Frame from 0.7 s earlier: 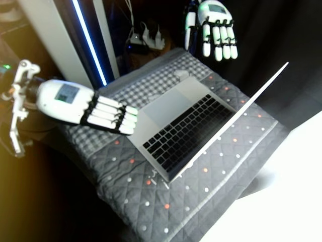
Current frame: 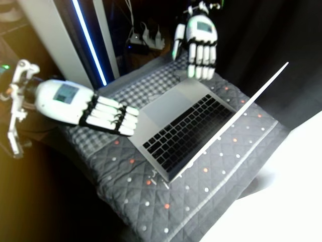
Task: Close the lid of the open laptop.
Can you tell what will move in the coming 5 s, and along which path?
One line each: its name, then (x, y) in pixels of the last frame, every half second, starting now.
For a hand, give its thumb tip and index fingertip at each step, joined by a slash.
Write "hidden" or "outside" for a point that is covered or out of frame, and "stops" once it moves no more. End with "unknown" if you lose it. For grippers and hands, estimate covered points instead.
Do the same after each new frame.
silver laptop: (185, 125) (185, 125) (185, 125) (185, 126) (185, 126) (186, 123) (182, 114) (175, 108) (174, 114) (174, 118) (174, 119)
left robot hand: (106, 104)/(138, 112) (111, 96)/(146, 102) (146, 85)/(186, 86) (188, 72)/(234, 69) (218, 81)/(266, 81) (205, 96)/(240, 110) (180, 83)/(200, 99) (164, 72)/(178, 84) (144, 83)/(155, 95) (137, 91)/(149, 101) (135, 84)/(158, 84)
right robot hand: (174, 59)/(191, 77) (171, 66)/(185, 86) (171, 69)/(184, 89) (171, 70)/(184, 90) (172, 71)/(184, 91) (172, 72)/(184, 92) (172, 70)/(184, 90) (172, 60)/(186, 78) (186, 46)/(197, 50) (194, 42)/(204, 42) (199, 40)/(212, 45)

